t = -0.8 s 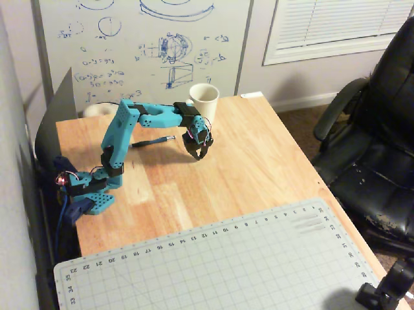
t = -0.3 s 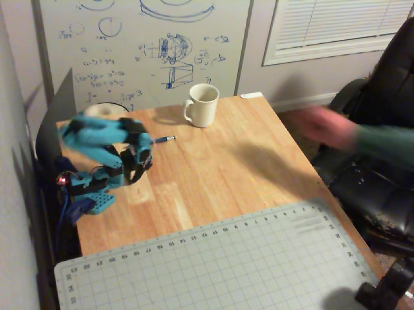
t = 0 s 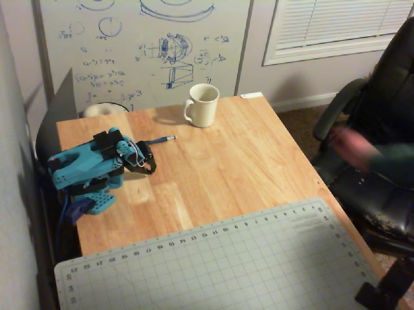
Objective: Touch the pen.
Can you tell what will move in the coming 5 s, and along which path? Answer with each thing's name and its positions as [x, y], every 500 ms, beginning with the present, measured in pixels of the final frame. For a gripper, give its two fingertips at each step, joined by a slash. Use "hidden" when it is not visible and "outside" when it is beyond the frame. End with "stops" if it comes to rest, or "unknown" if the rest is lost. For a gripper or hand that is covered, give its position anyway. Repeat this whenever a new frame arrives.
robot gripper: [151, 174]/[153, 173] [149, 175]/[151, 174] [149, 175]/[151, 174] [149, 175]/[151, 174] [153, 152]/[156, 150] [160, 141]/[164, 140] [158, 142]/[161, 140] [156, 142]/[158, 139] stops

